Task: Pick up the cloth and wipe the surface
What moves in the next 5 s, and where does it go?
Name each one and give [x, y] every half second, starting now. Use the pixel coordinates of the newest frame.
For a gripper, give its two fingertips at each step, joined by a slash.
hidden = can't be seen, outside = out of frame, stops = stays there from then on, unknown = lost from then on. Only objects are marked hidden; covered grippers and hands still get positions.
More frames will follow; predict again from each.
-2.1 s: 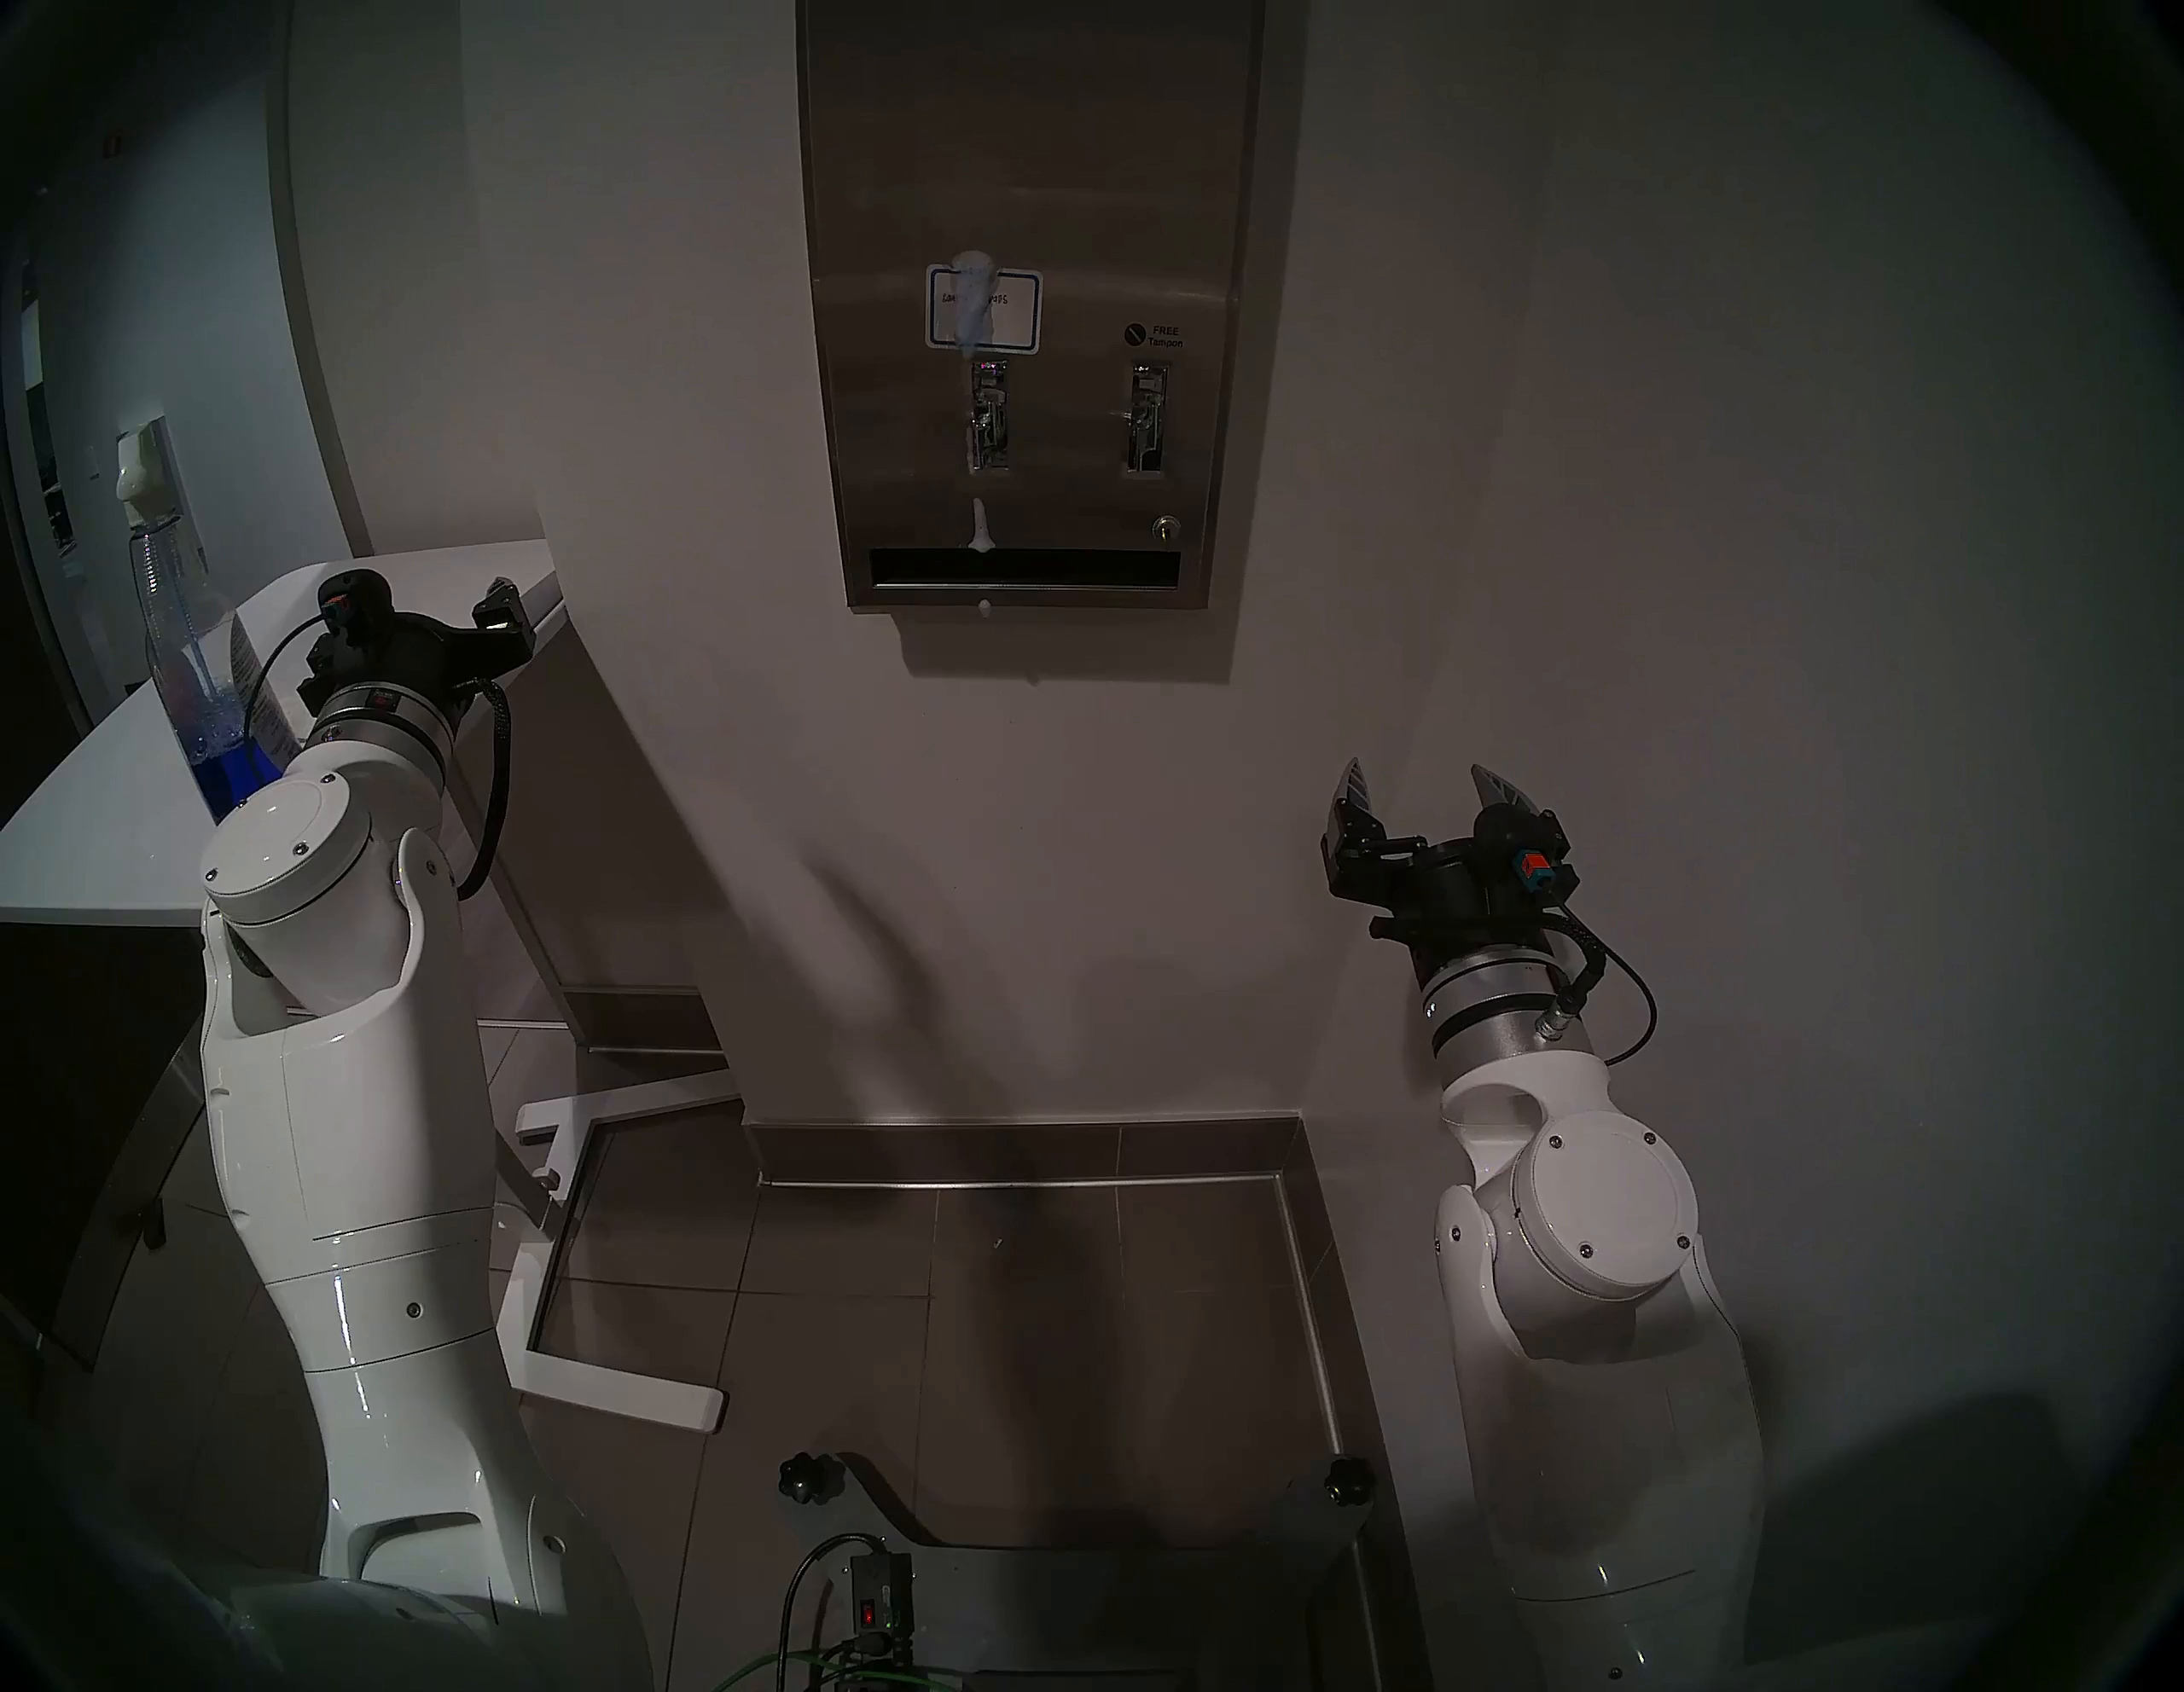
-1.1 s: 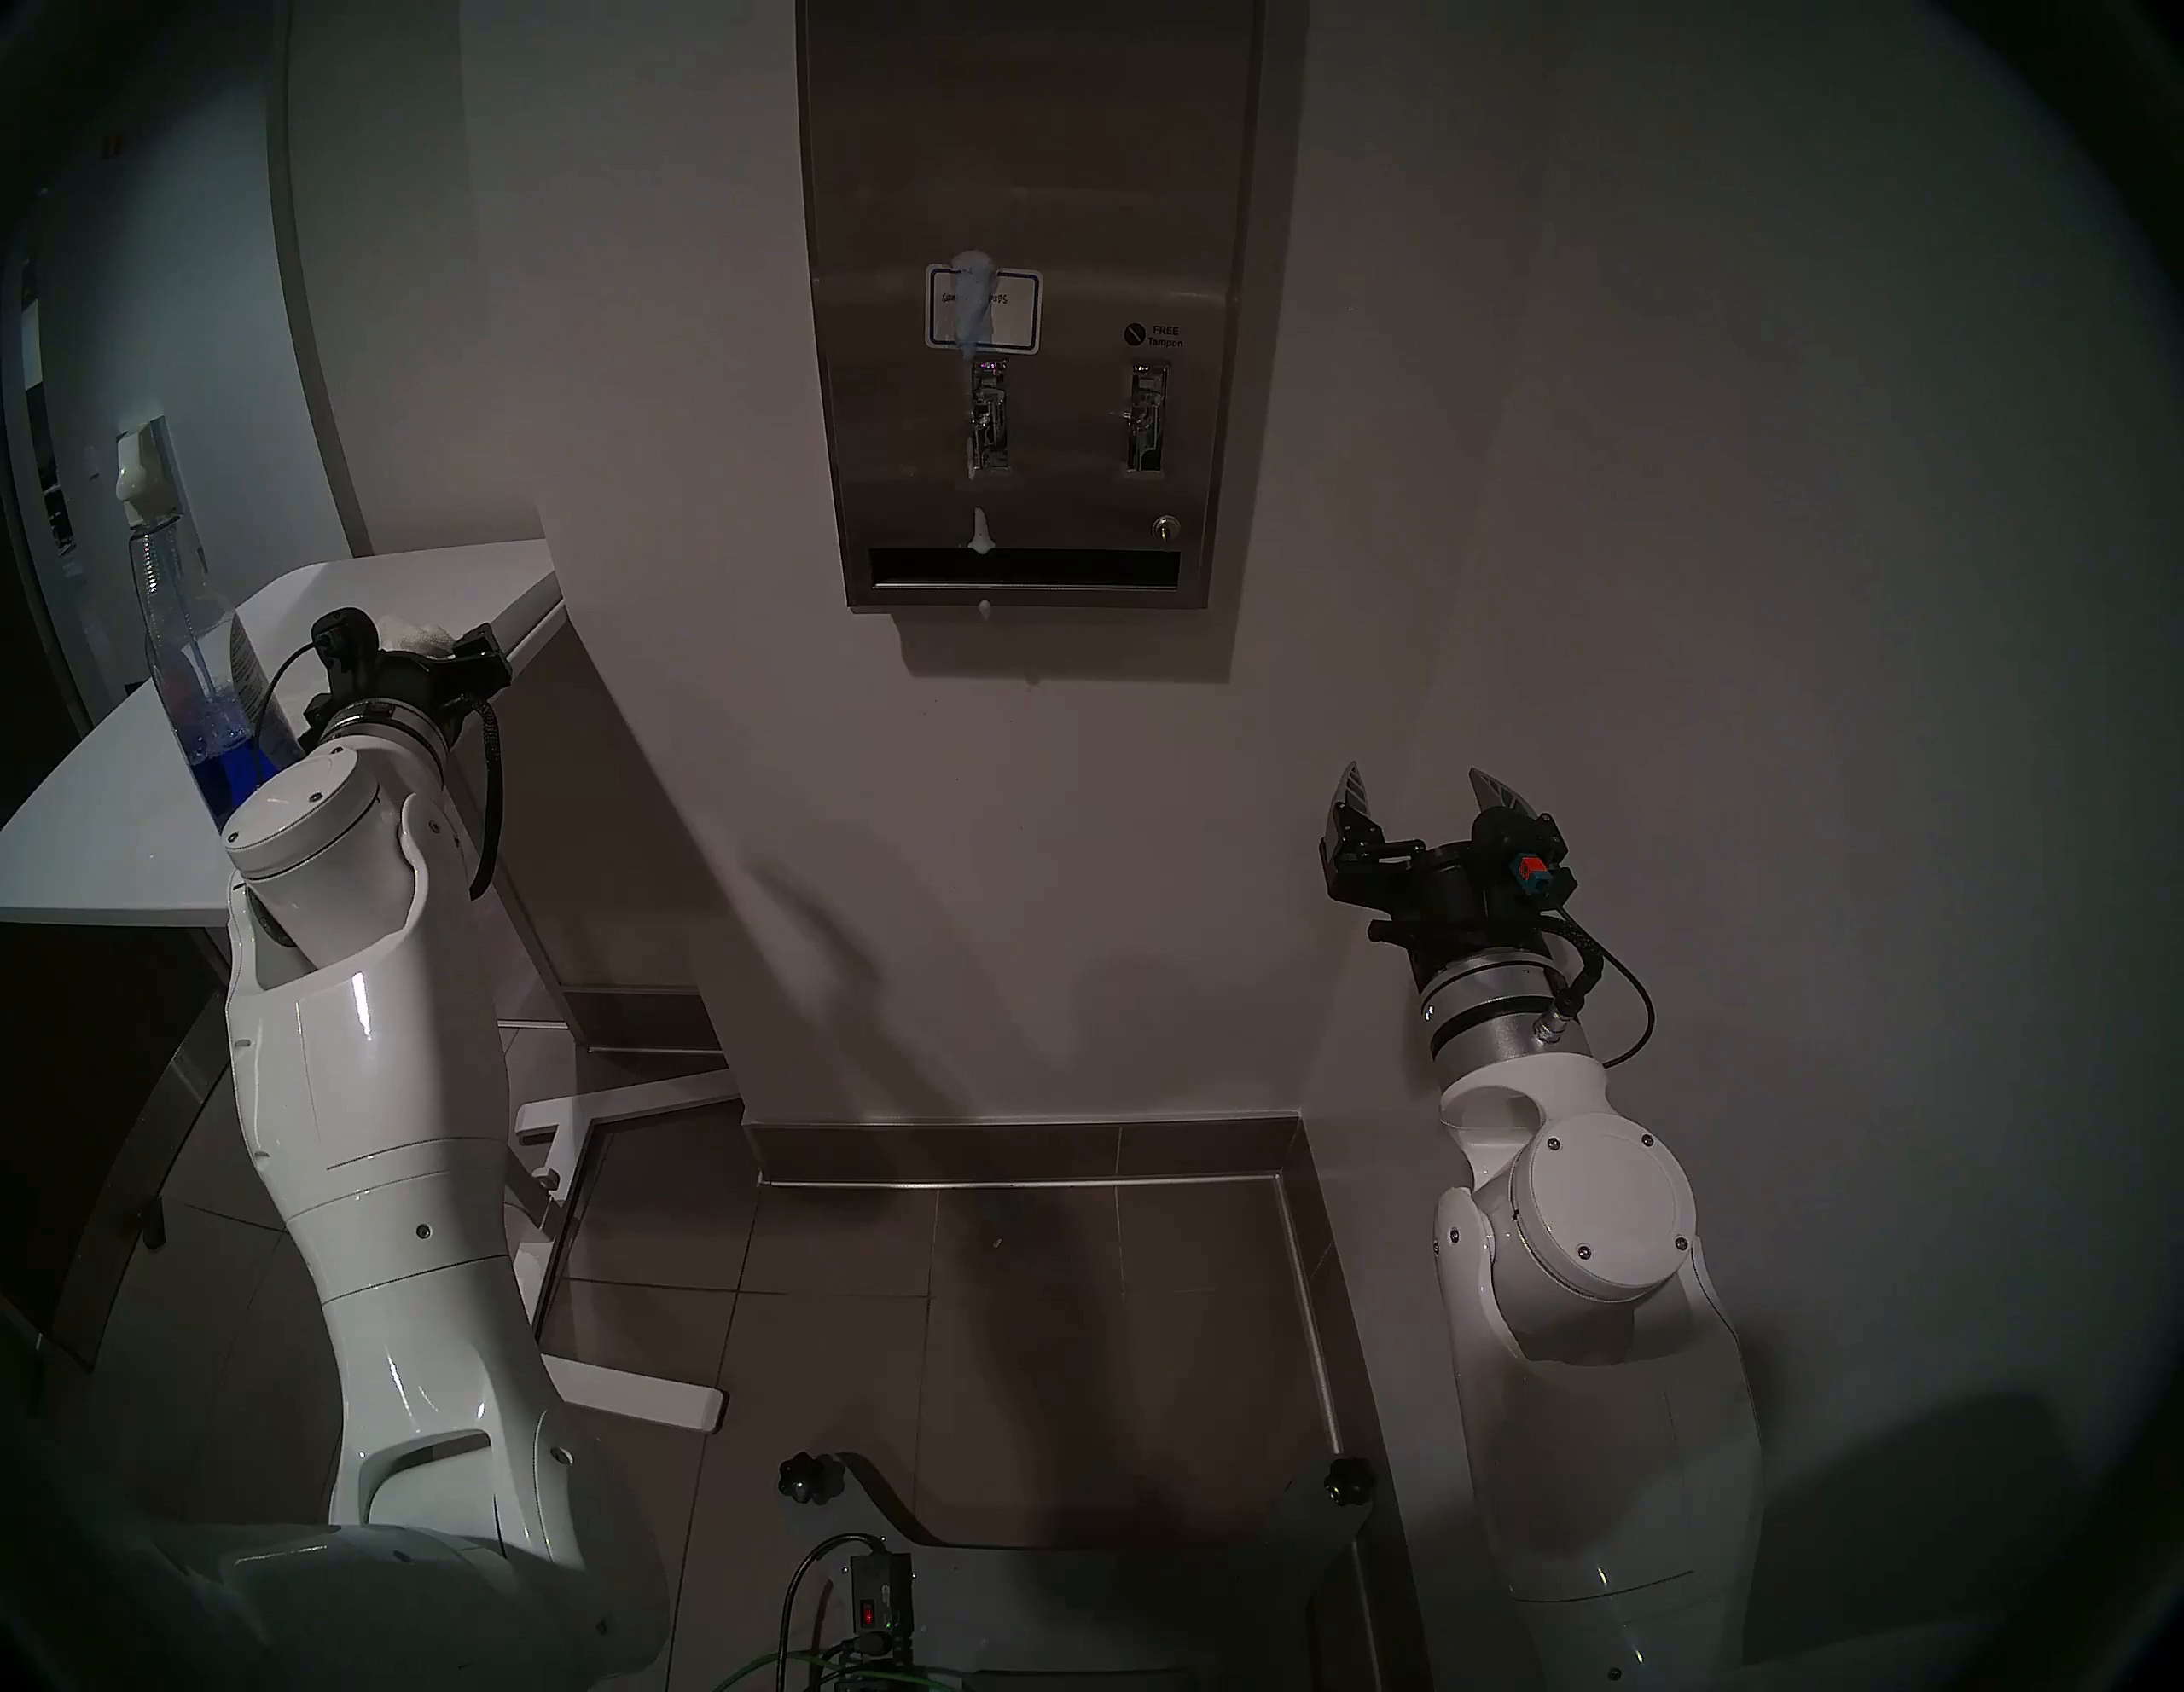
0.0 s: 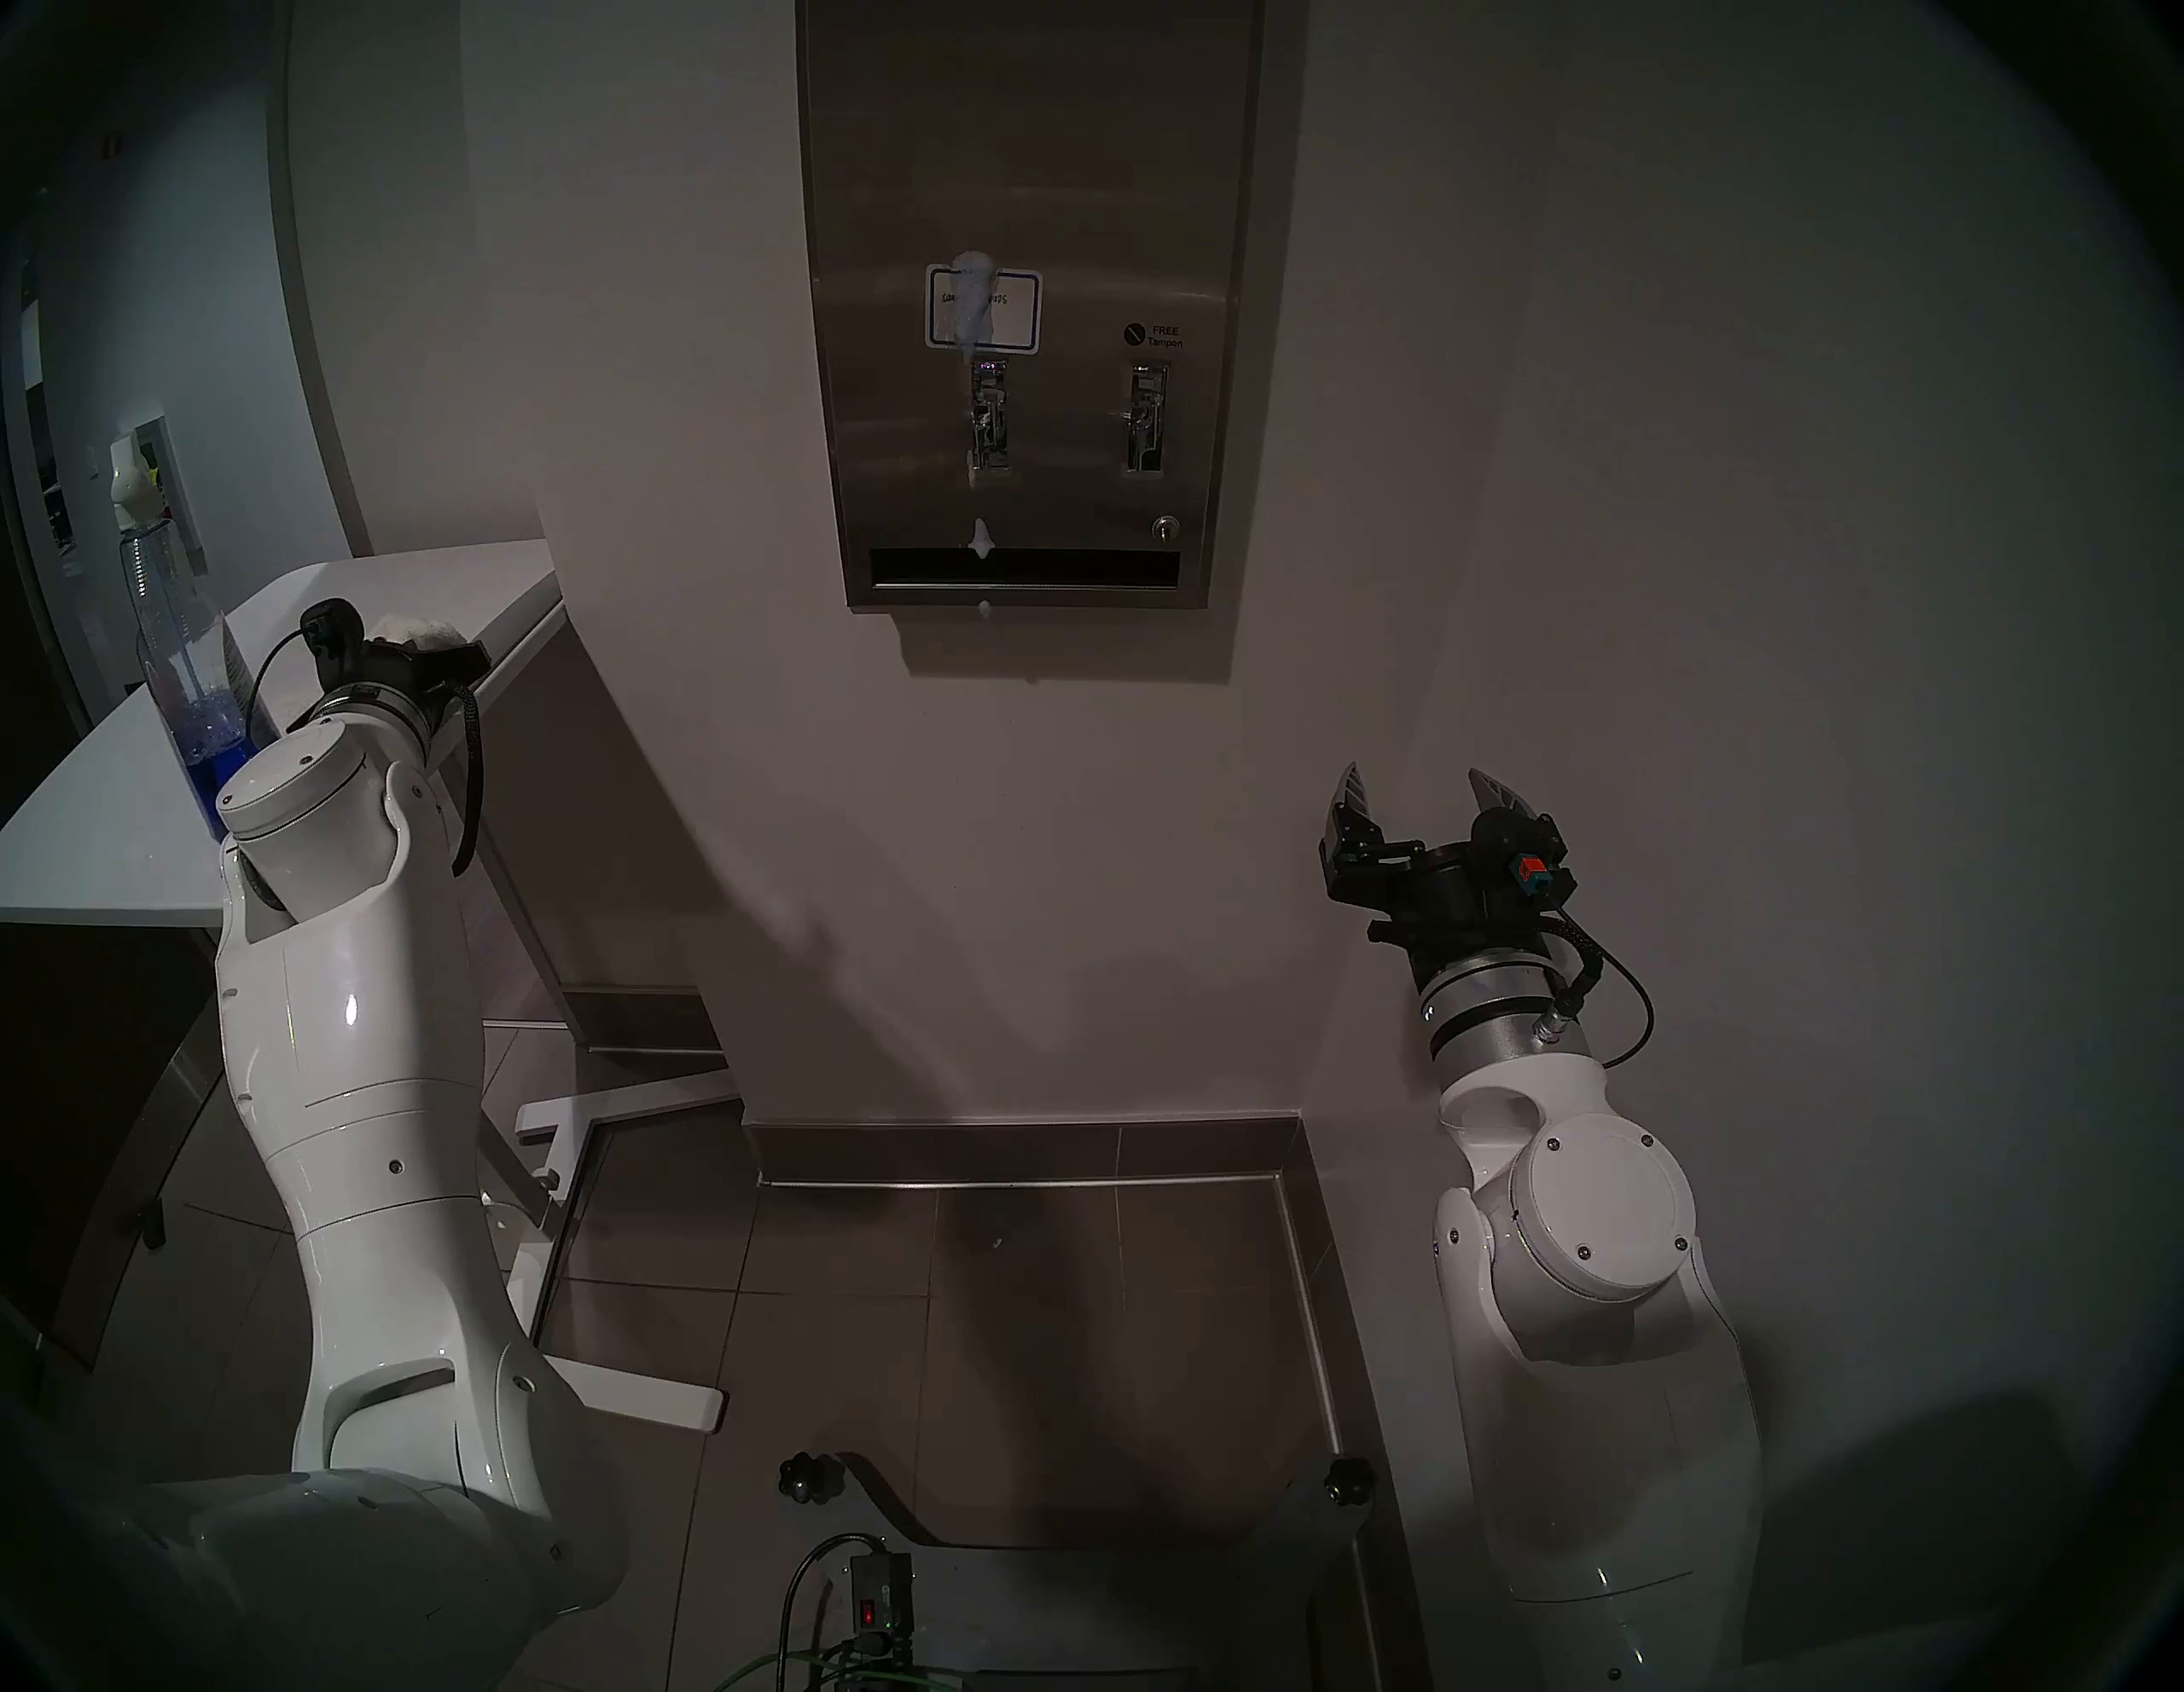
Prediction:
white cloth: [399, 665] [413, 655] [478, 559] [618, 497] [697, 514] [738, 550] [778, 580] [798, 597] [818, 614] [842, 617] [844, 617]
robot's left gripper: [345, 680]/[441, 640] [405, 631]/[409, 629] [406, 434]/[410, 432] [509, 329]/[514, 328] [614, 336]/[619, 336] [679, 361]/[683, 361] [697, 406]/[702, 406] [746, 443]/[750, 443] stops
robot's right gripper: [1485, 815]/[1369, 808] [1485, 815]/[1369, 808] [1483, 819]/[1368, 812] [1483, 818]/[1368, 811] [1483, 817]/[1368, 810] [1483, 817]/[1368, 810] [1483, 817]/[1368, 810] [1483, 817]/[1368, 810] [1484, 817]/[1368, 810] [1438, 805]/[1325, 807] [1321, 767]/[1217, 789]

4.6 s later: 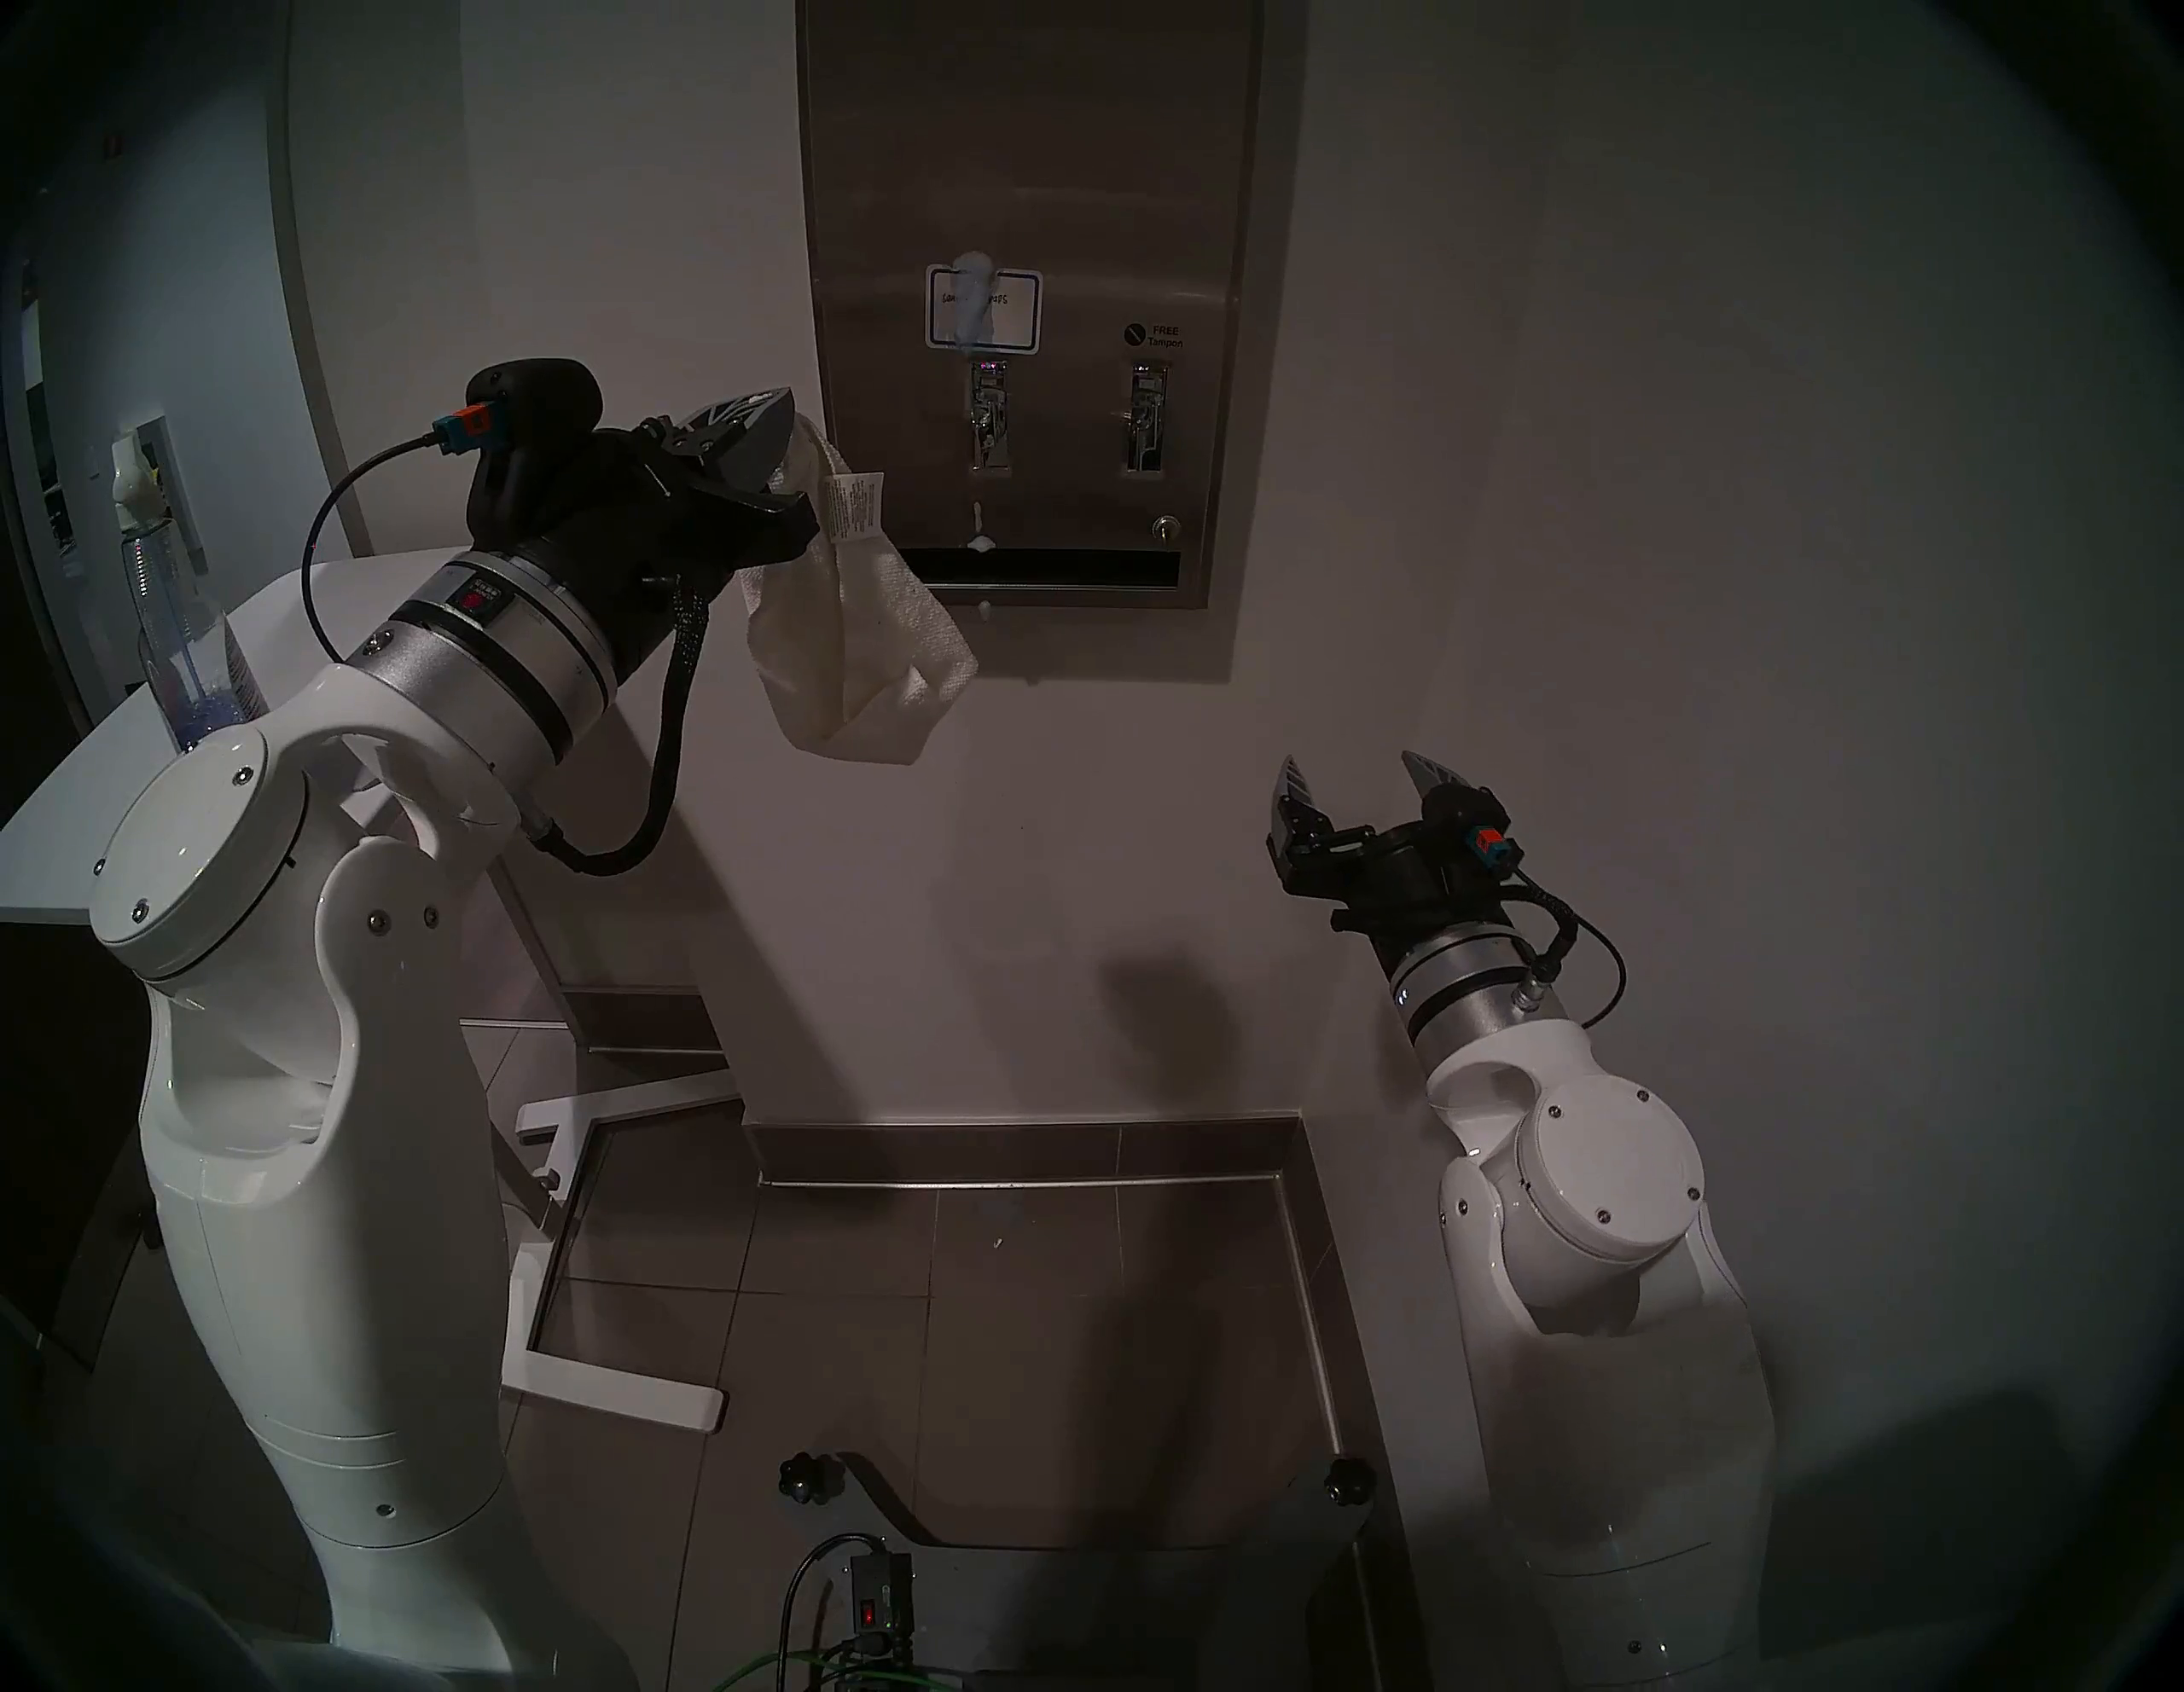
robot's right gripper: [1424, 794]/[1312, 798] [1303, 768]/[1201, 793] [1253, 725]/[1161, 767] [1182, 703]/[1091, 743] [1122, 721]/[1034, 753] [1059, 693]/[972, 734] [1093, 690]/[1017, 735] [1039, 662]/[964, 709] [1064, 683]/[999, 721] [1061, 622]/[998, 647] [1057, 626]/[988, 656]

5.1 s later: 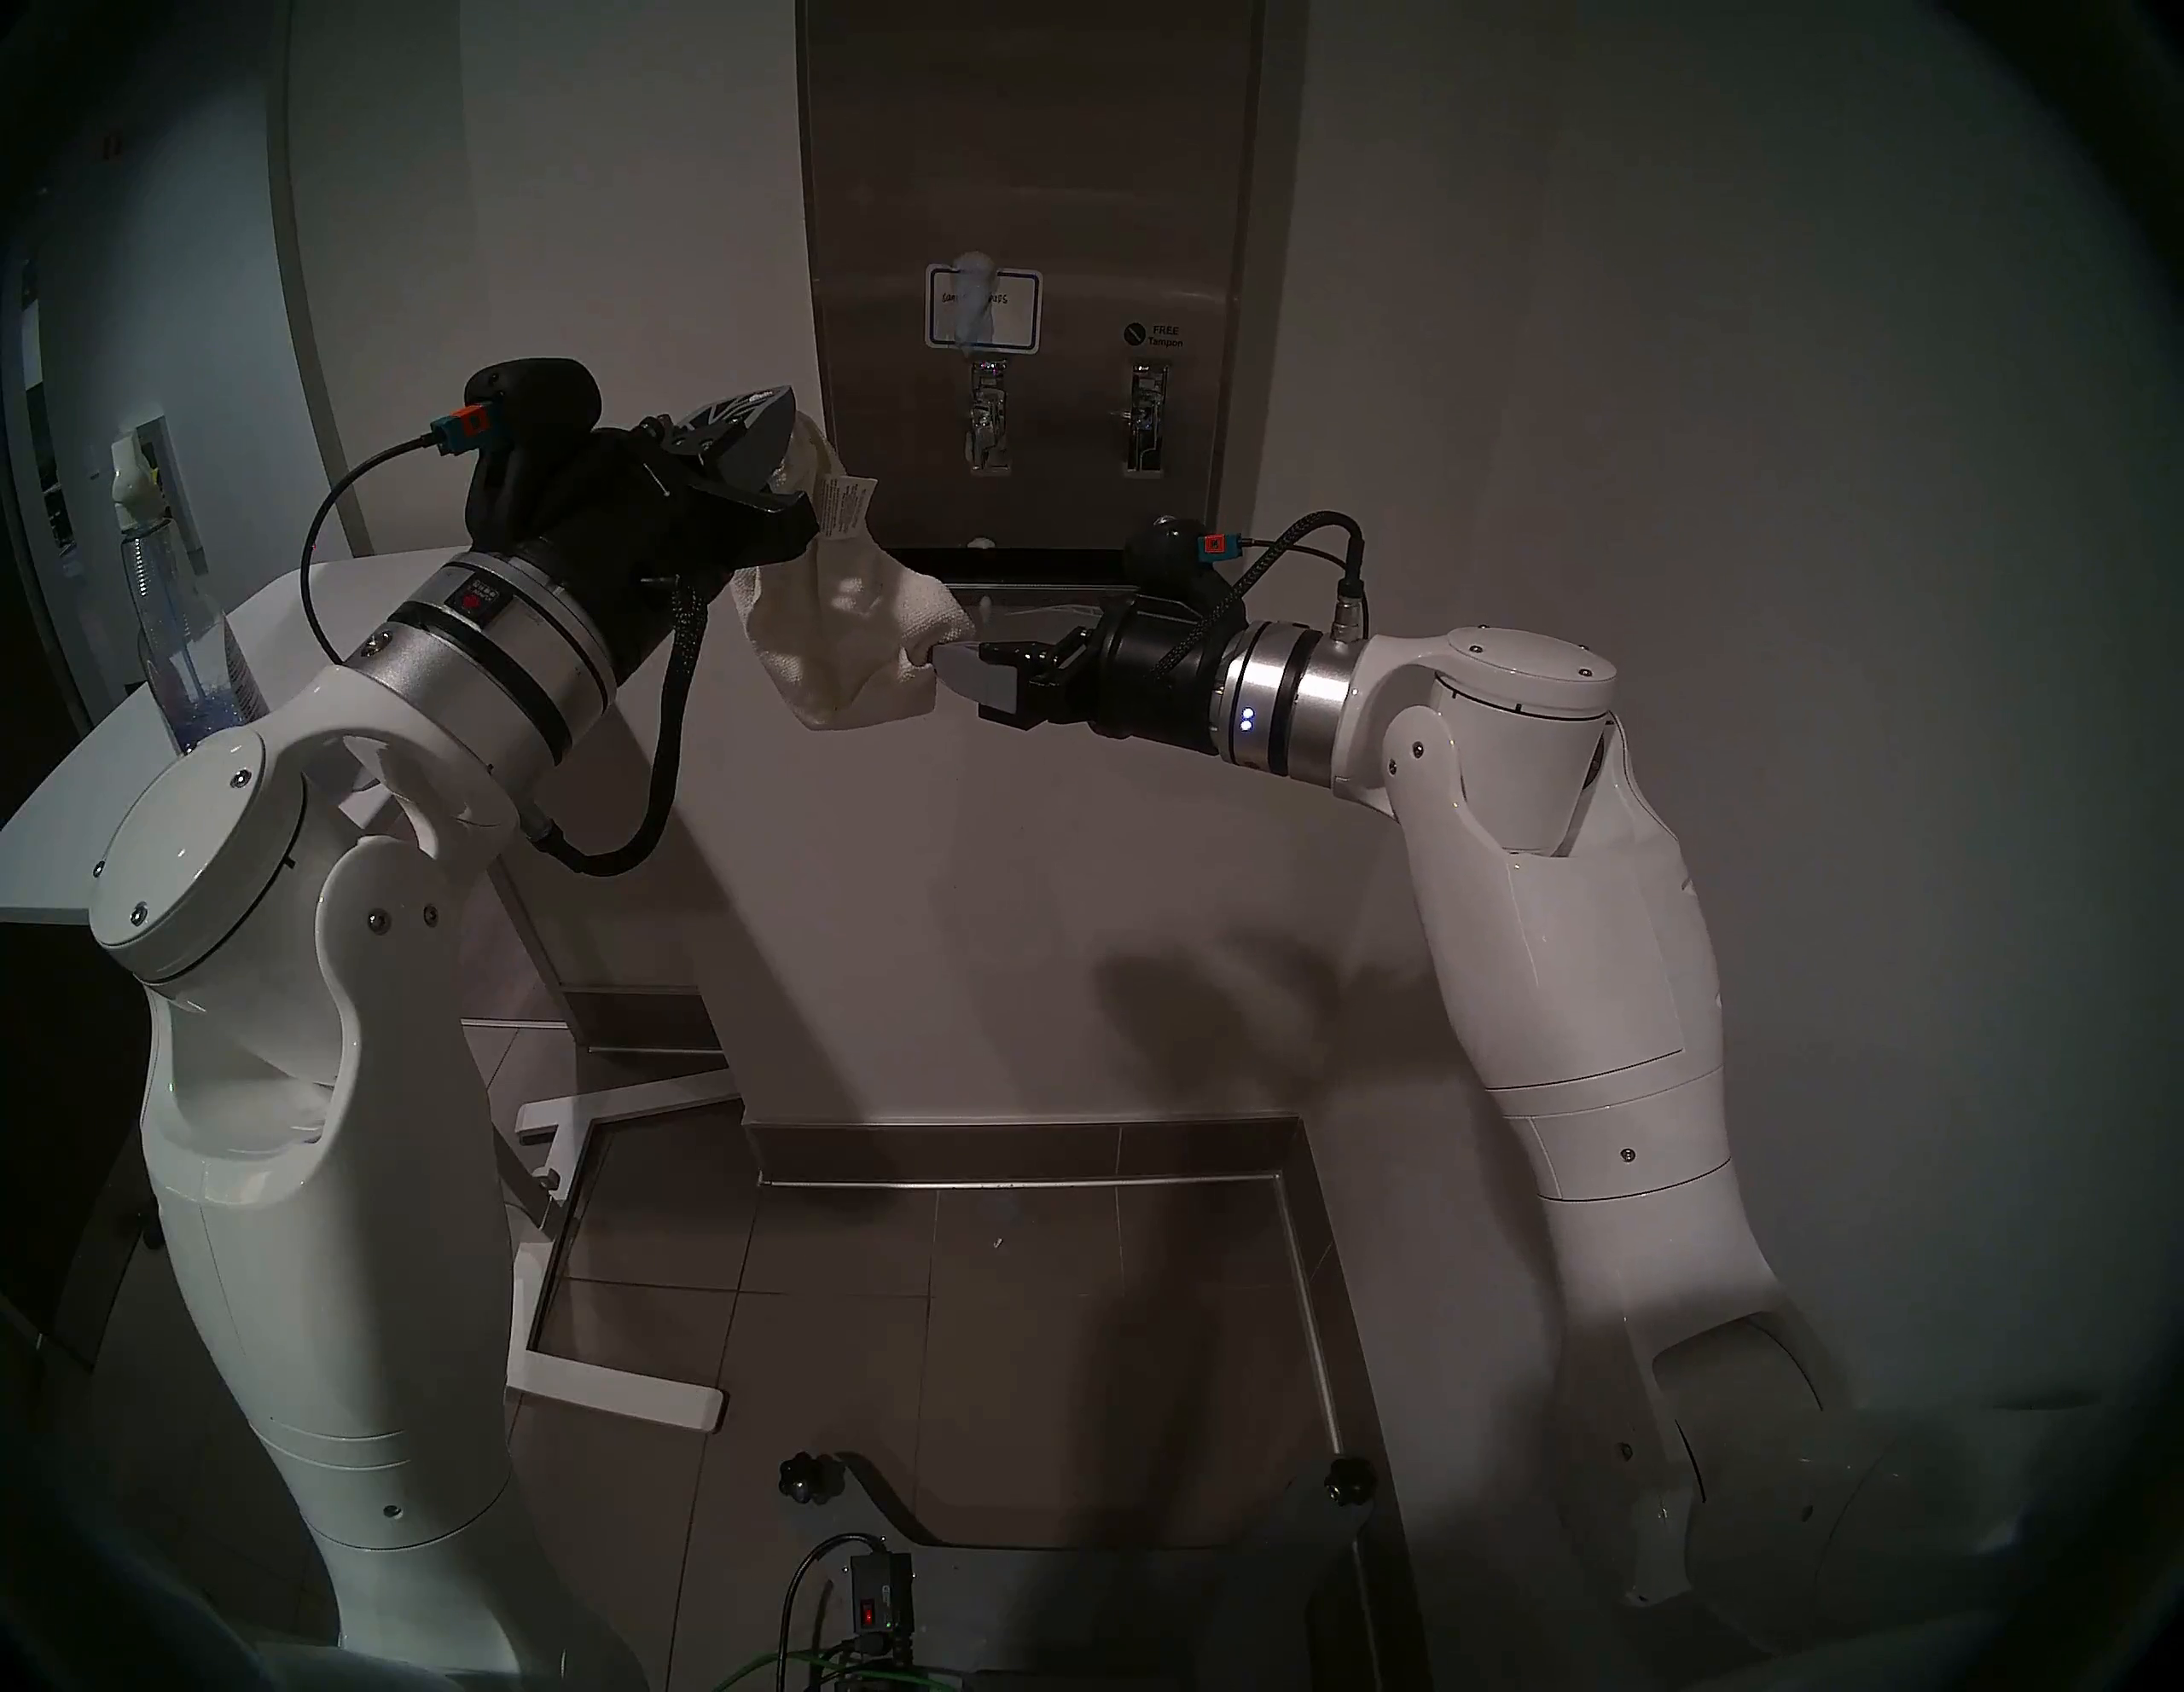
white cloth: [840, 597] [811, 617] [835, 610] [818, 607] [818, 609] [824, 610] [845, 677] [869, 628] [884, 563] [898, 503] [911, 443]
robot's left gripper: [737, 430]/[741, 430] [737, 430]/[741, 430] [737, 430]/[741, 430] [737, 430]/[741, 430] [736, 429]/[741, 430] [736, 429]/[741, 429] [675, 427]/[785, 433] [661, 428]/[800, 437] stops
robot's right gripper: [1059, 630]/[989, 660] [987, 664]/[935, 701] [964, 708]/[929, 747] [939, 647]/[906, 687] [881, 641]/[872, 653] [929, 622]/[928, 623] [946, 625]/[945, 626] [967, 575]/[966, 577] [987, 455]/[985, 457] [987, 409]/[984, 411] [942, 410]/[939, 412]

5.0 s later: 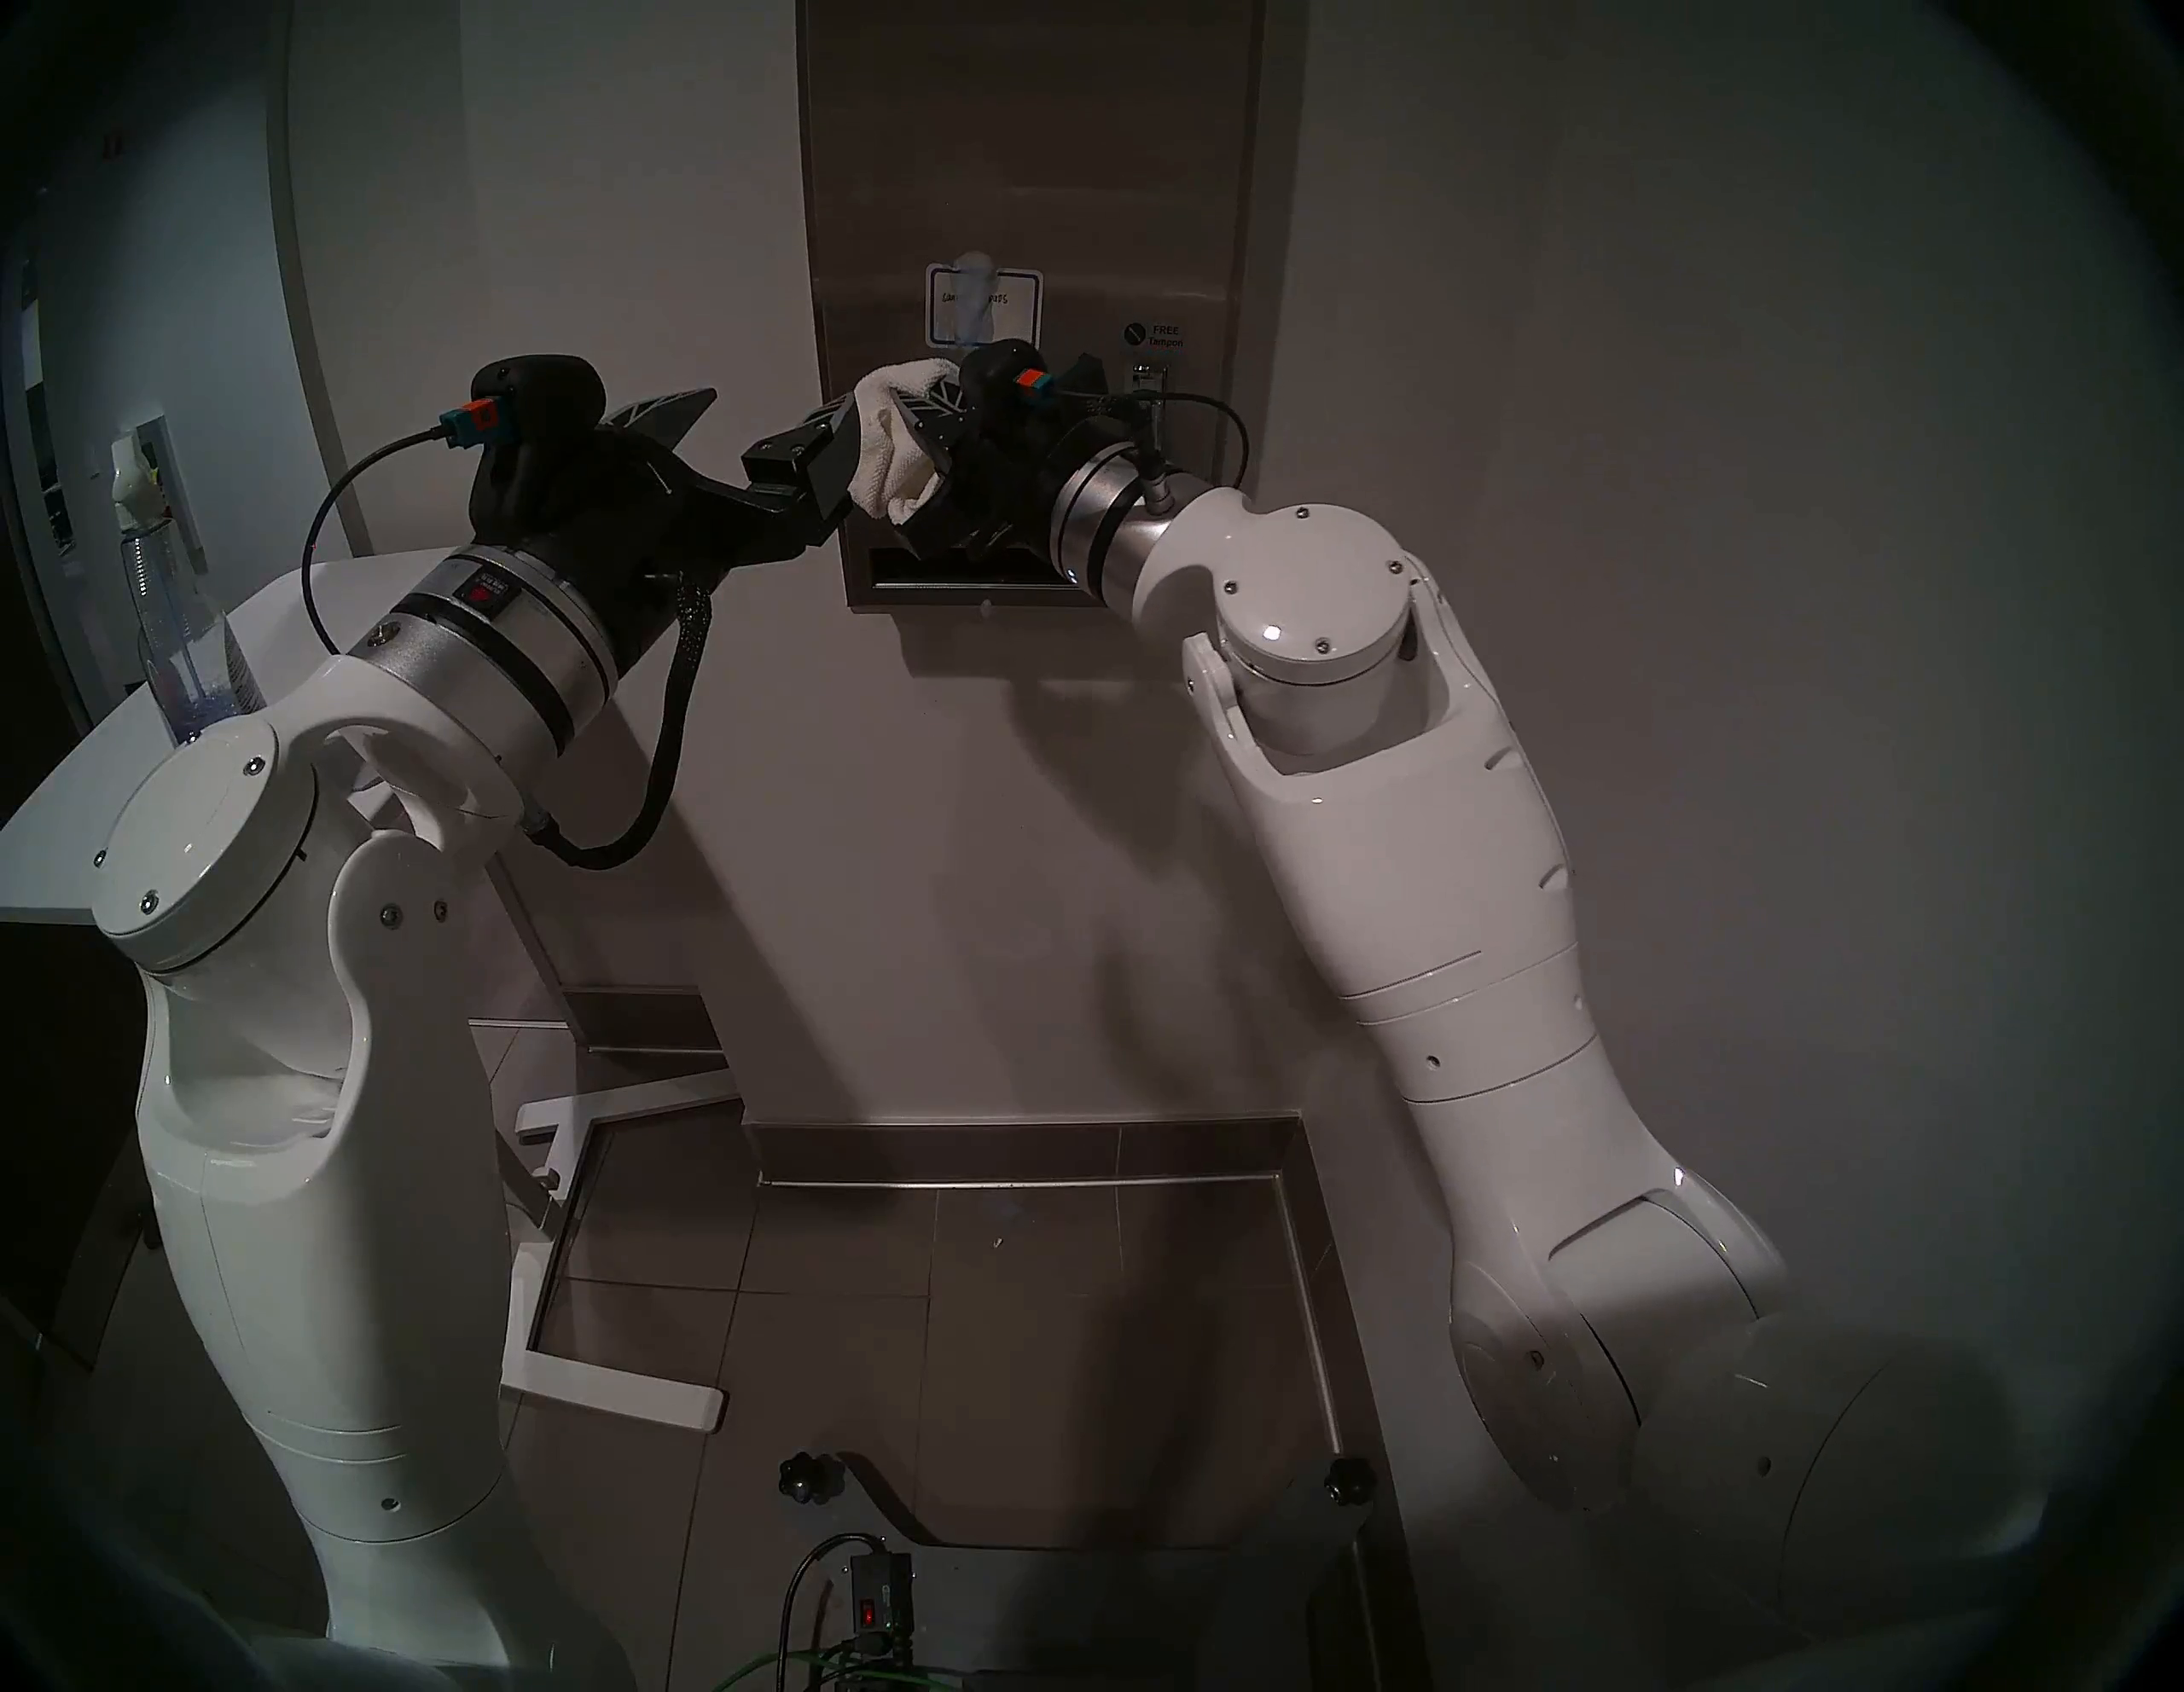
white cloth: [911, 443] [873, 394] [843, 358] [843, 373] [876, 413] [938, 447] [969, 409] [962, 409] [952, 351] [944, 313] [934, 293]
robot's right gripper: [942, 410]/[939, 412] [981, 414]/[978, 415] [894, 306]/[891, 308] [898, 334]/[895, 336] [950, 376]/[948, 378] [986, 426]/[984, 428] [1010, 383]/[1008, 385] [1005, 380]/[1002, 381] [999, 314]/[996, 315] [1011, 214]/[1008, 216] [980, 274]/[977, 275]

